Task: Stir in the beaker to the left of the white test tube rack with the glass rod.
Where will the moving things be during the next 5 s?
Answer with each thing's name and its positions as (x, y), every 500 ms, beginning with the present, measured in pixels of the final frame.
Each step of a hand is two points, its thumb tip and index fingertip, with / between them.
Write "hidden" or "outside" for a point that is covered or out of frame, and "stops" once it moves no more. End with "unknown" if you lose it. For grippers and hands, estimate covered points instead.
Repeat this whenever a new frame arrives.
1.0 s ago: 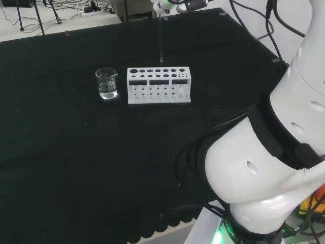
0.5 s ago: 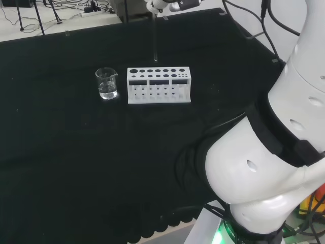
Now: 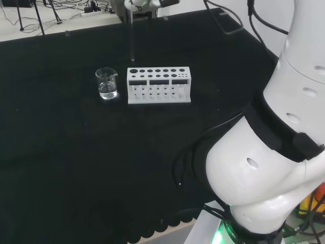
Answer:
glass rod: (132, 32) (113, 35) (100, 39) (99, 44) (104, 50) (106, 60) (105, 61) (109, 63) (111, 62) (110, 59) (108, 59)
five-fingered robot hand: (133, 9)/(128, 6) (112, 10)/(108, 8) (99, 13)/(95, 11) (98, 19)/(94, 16) (103, 26)/(99, 22) (103, 37)/(100, 33) (102, 38)/(99, 34) (108, 40)/(104, 35) (111, 40)/(107, 35) (110, 37)/(106, 33) (107, 36)/(104, 32)

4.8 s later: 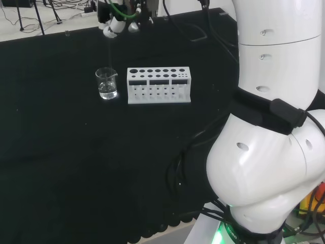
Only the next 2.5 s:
glass rod: (110, 58) (106, 61) (102, 64) (104, 63) (106, 62) (105, 60)
five-fingered robot hand: (109, 35)/(106, 31) (105, 38)/(101, 34) (100, 41)/(96, 37) (103, 40)/(99, 36) (104, 40)/(101, 35) (103, 37)/(100, 33)

